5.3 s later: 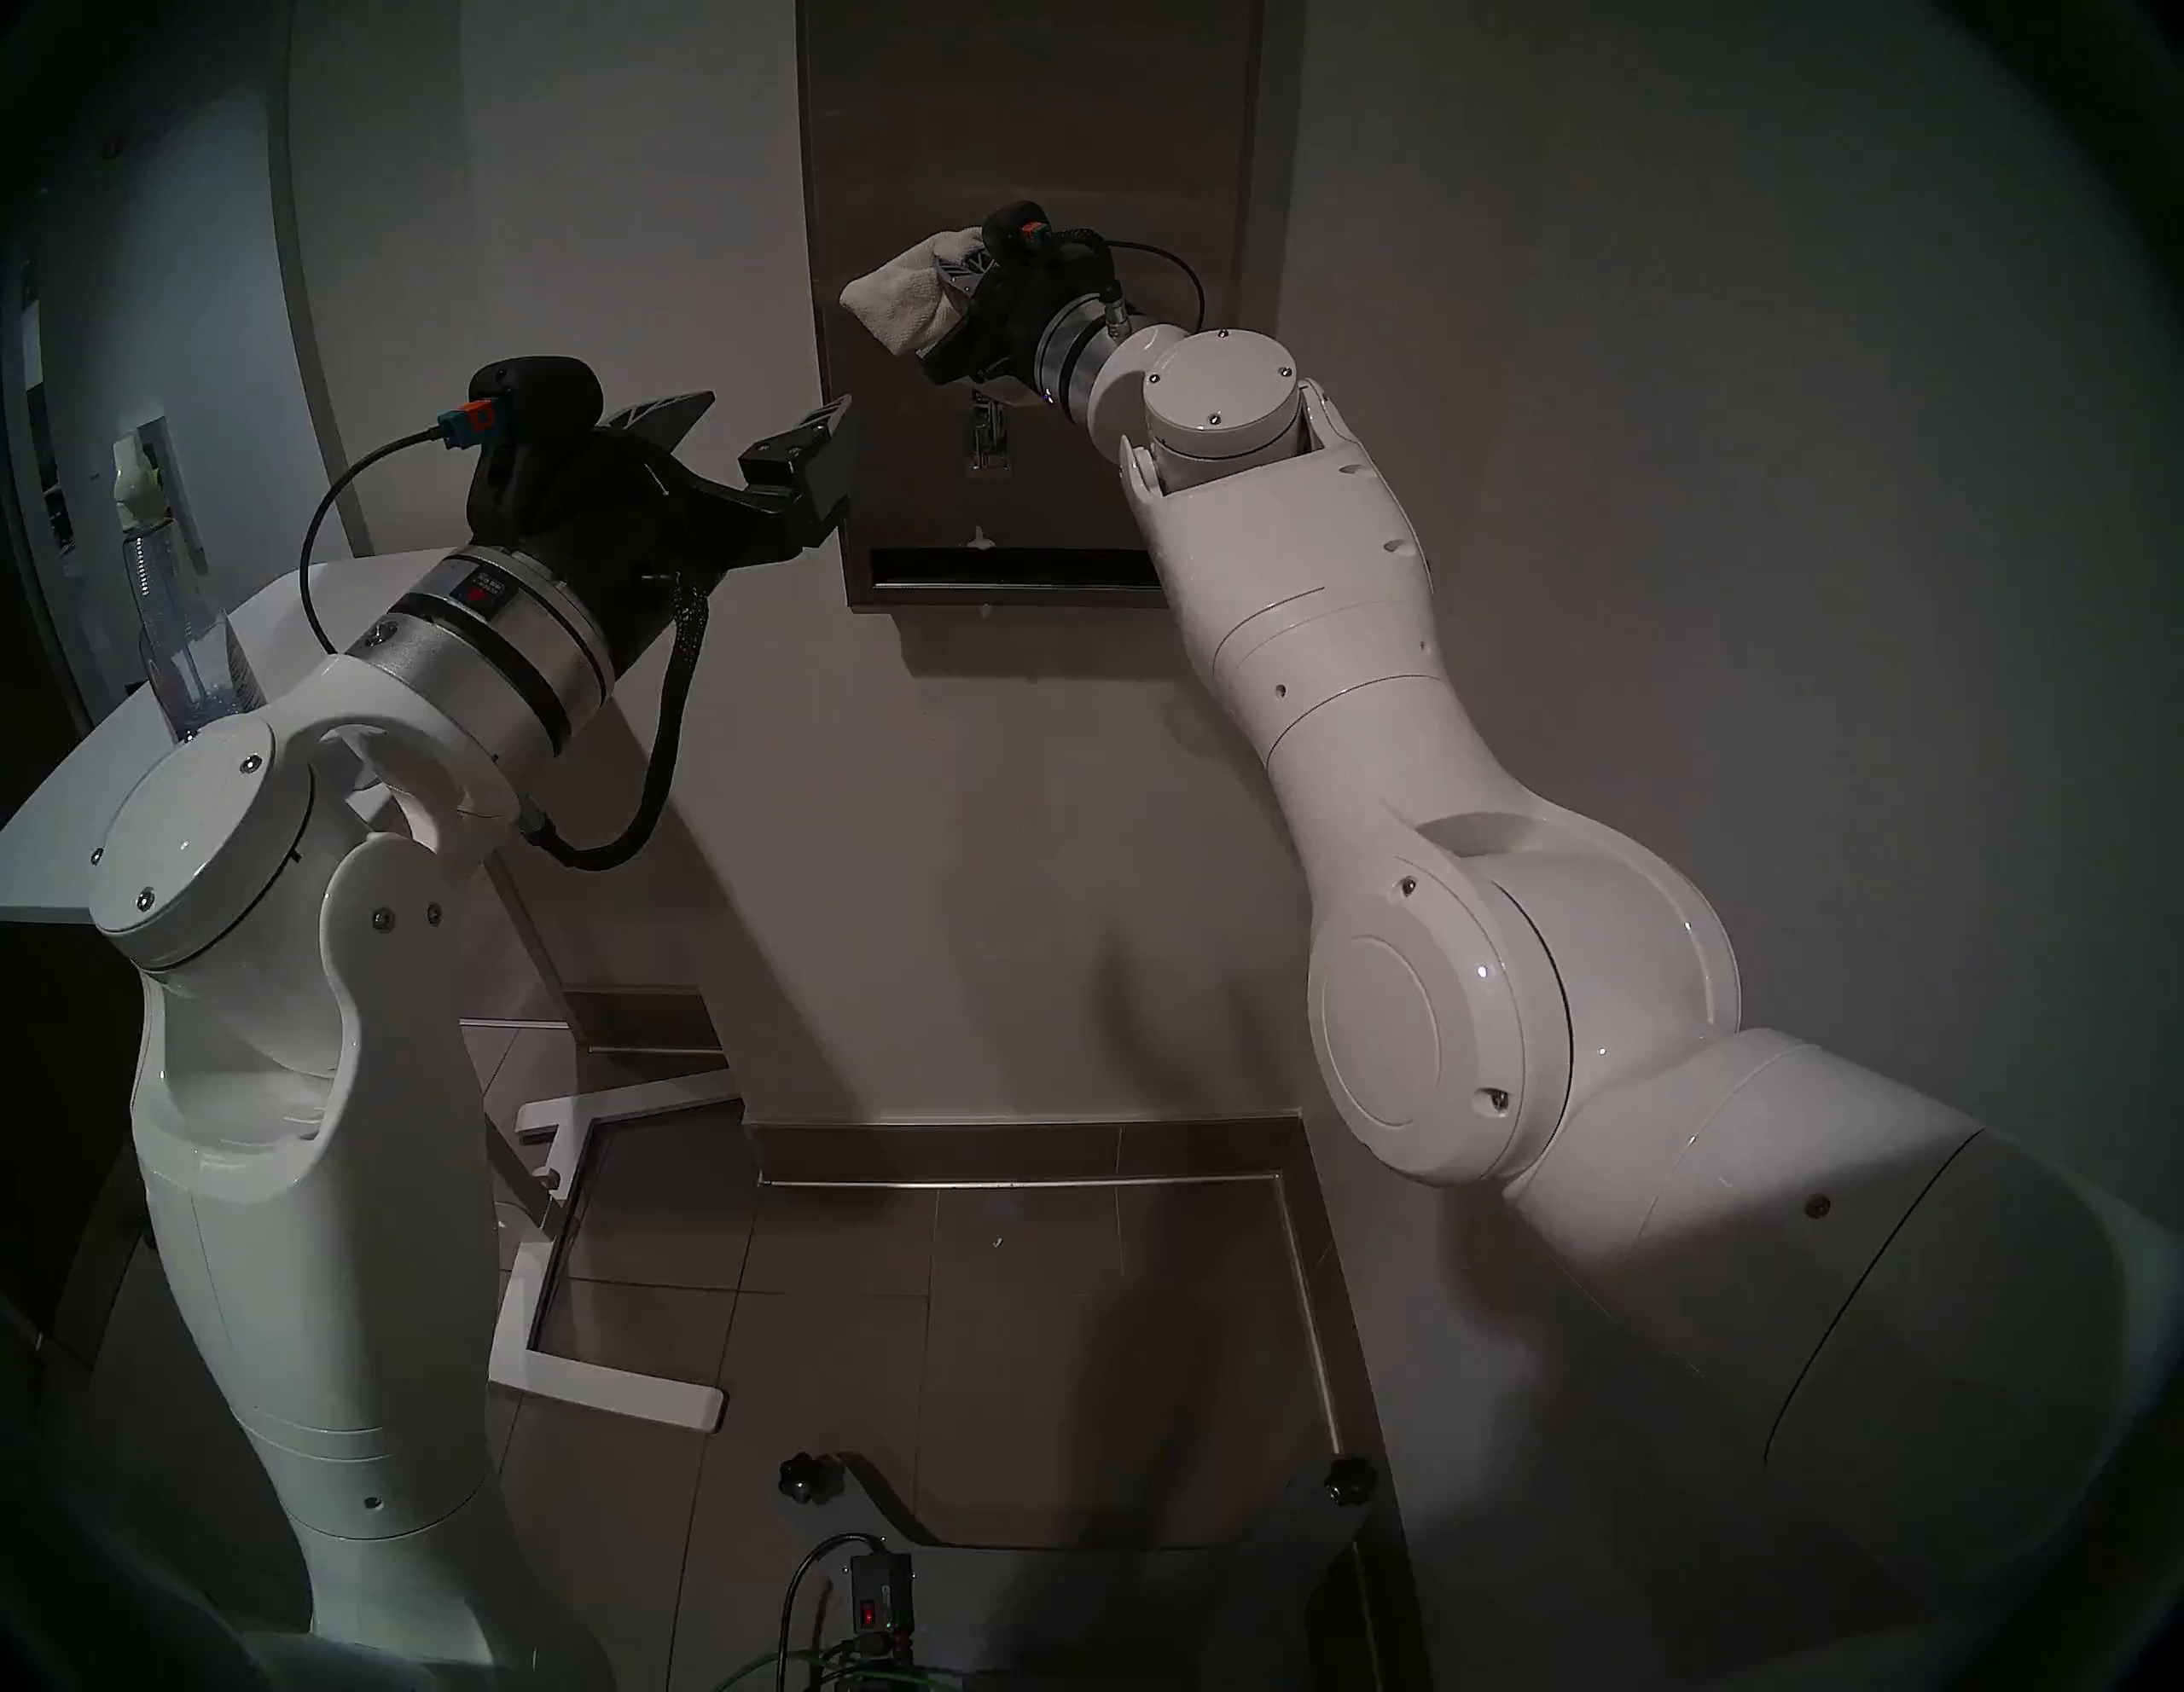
white cloth: [928, 297] [925, 297] [941, 284] [957, 272] [973, 259] [1001, 224] [979, 313] [964, 365] [994, 254] [987, 279] [971, 337]
robot's right gripper: [975, 273]/[972, 274] [973, 288]/[970, 289] [965, 380]/[963, 381] [972, 394]/[969, 395] [1025, 228]/[1023, 229] [1059, 181]/[1056, 182] [1001, 320]/[998, 322] [983, 389]/[980, 391] [1034, 221]/[1032, 222] [1049, 193]/[1046, 194] [1014, 292]/[1011, 293]

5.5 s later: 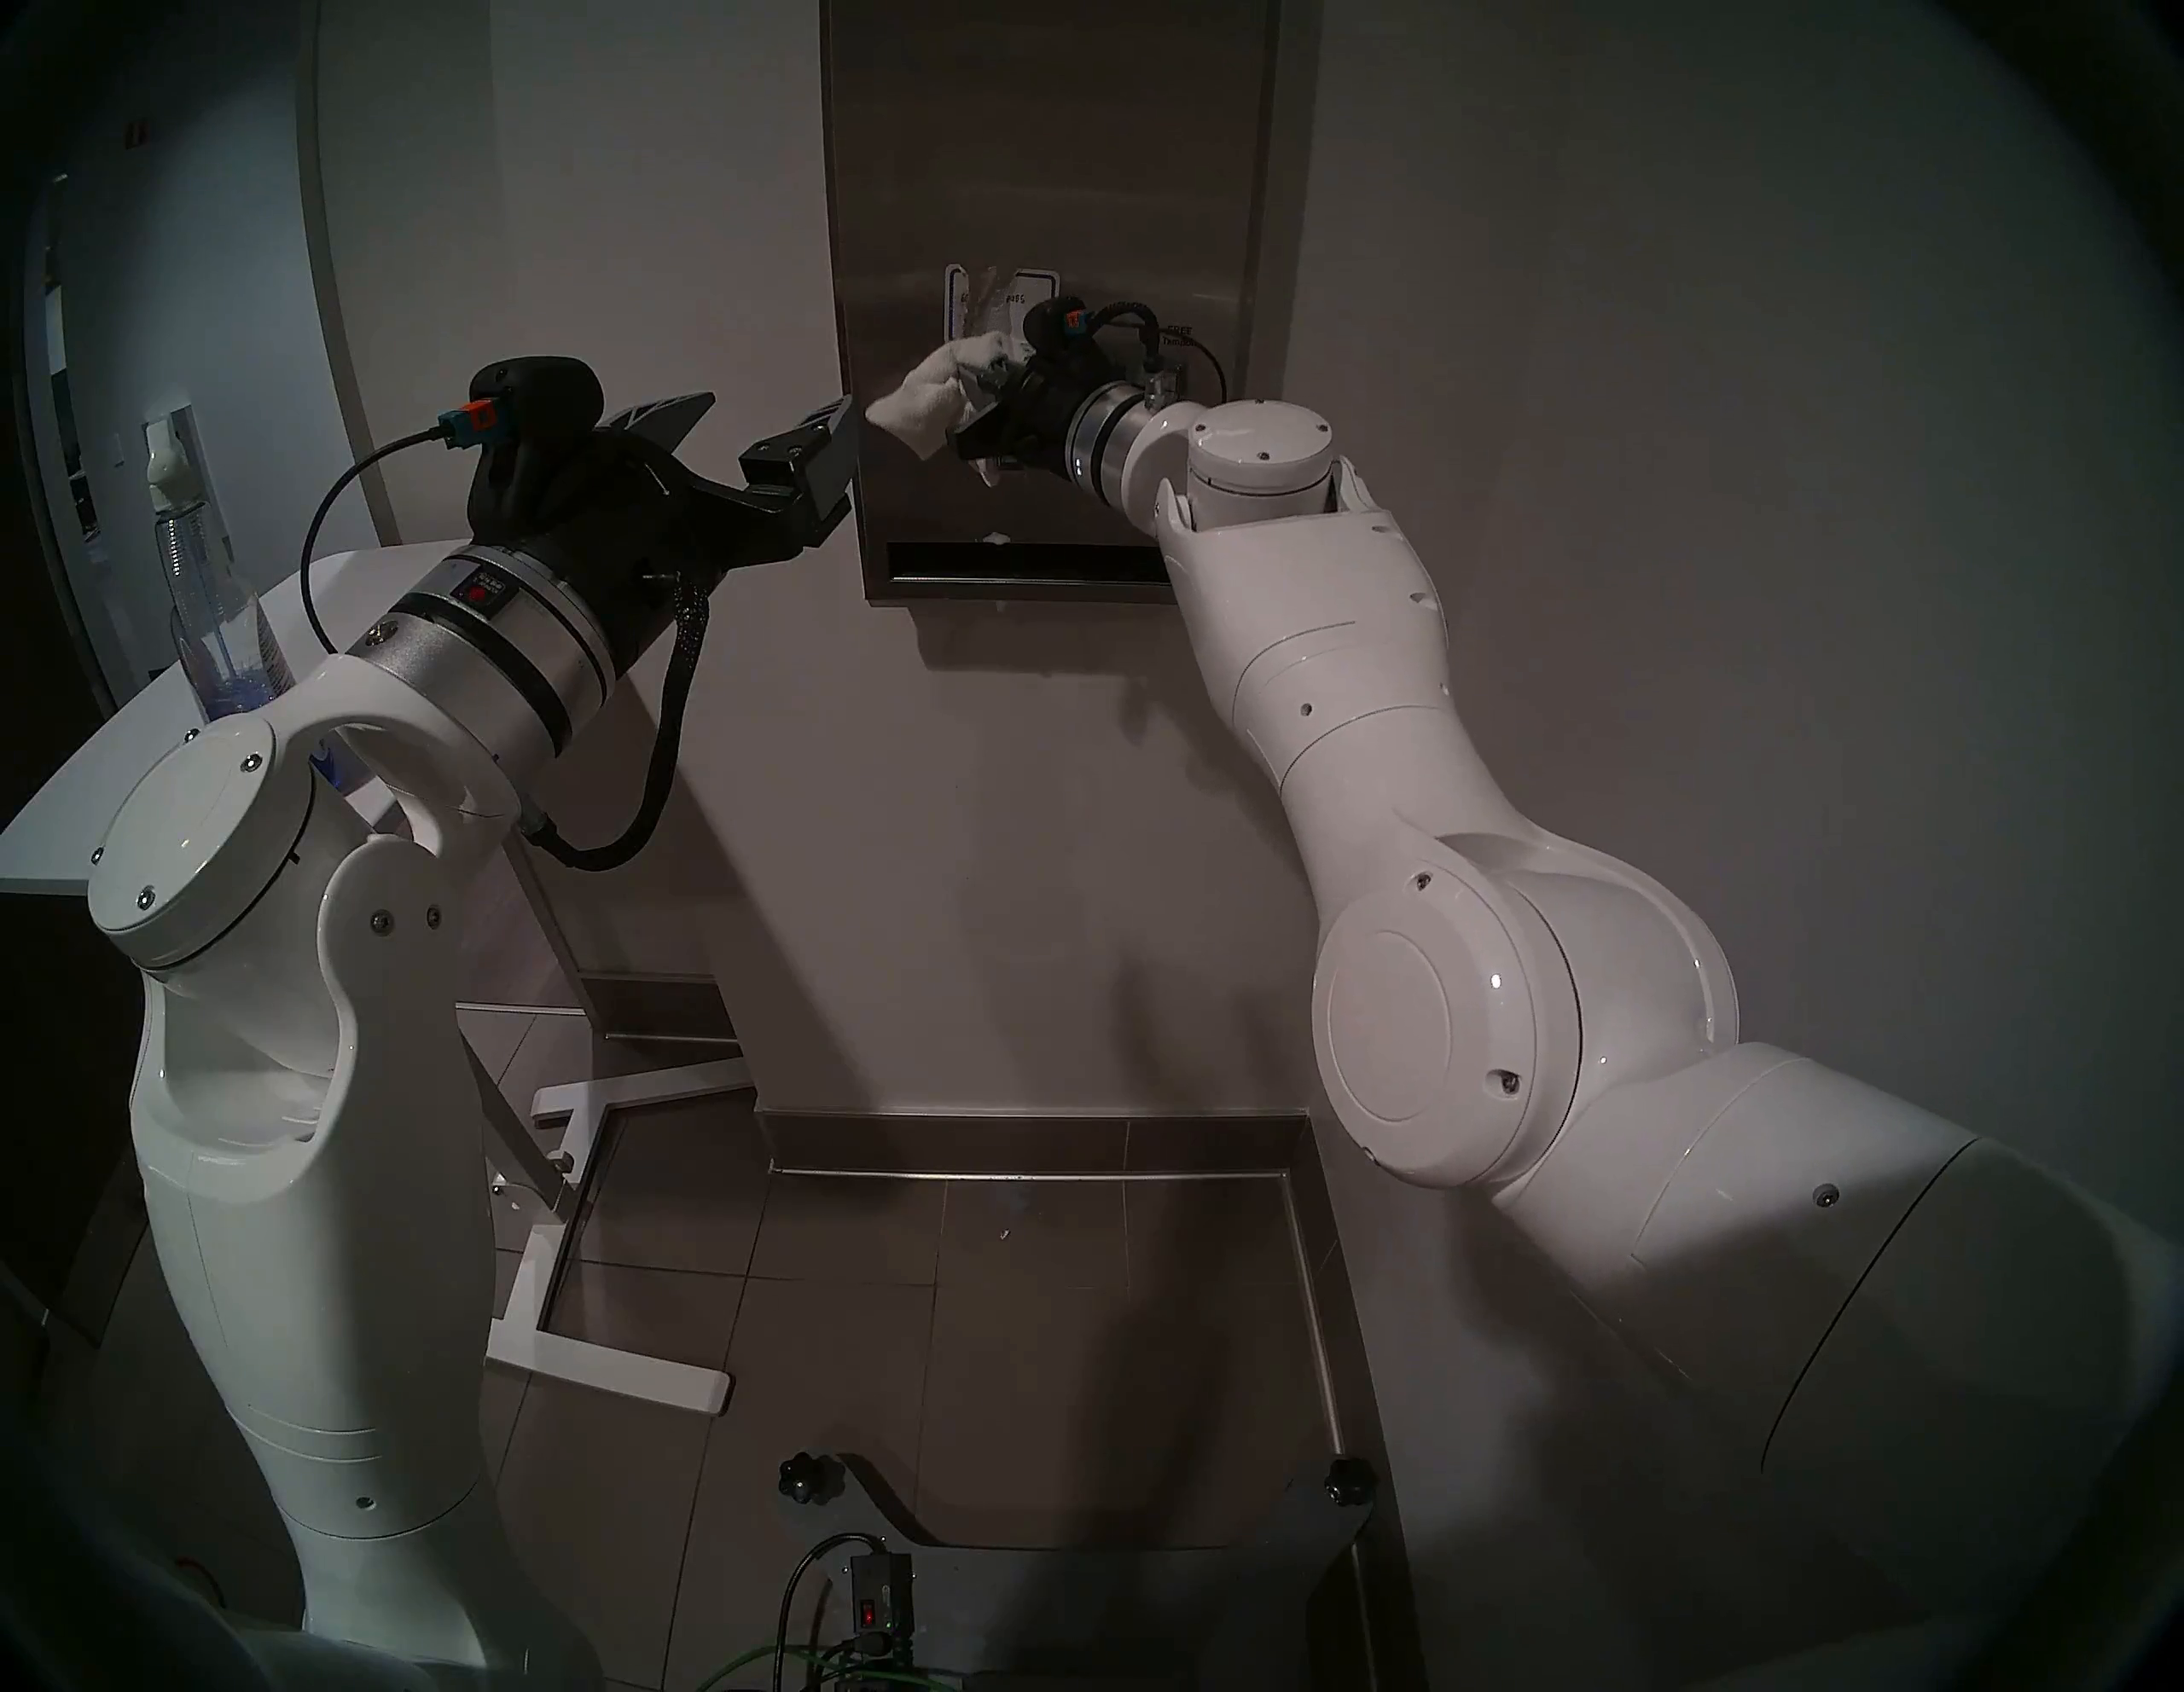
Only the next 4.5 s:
white cloth: [955, 396] [958, 381] [954, 325] [904, 322] [828, 352] [845, 368] [853, 374] [829, 362] [798, 334] [754, 327]
robot's left gripper: [664, 429]/[802, 437] [664, 428]/[802, 437] [664, 429]/[802, 437] [664, 429]/[803, 437] [664, 429]/[803, 437] [664, 429]/[803, 437] [664, 428]/[803, 436] [664, 428]/[803, 436] [667, 427]/[806, 435] [679, 422]/[759, 426]
robot's right gripper: [997, 381]/[995, 382] [998, 378]/[995, 379] [994, 254]/[991, 255] [959, 271]/[956, 272] [886, 289]/[884, 290] [889, 302]/[887, 304] [932, 294]/[930, 295] [888, 265]/[886, 265] [863, 227]/[861, 228] [795, 250]/[793, 250]

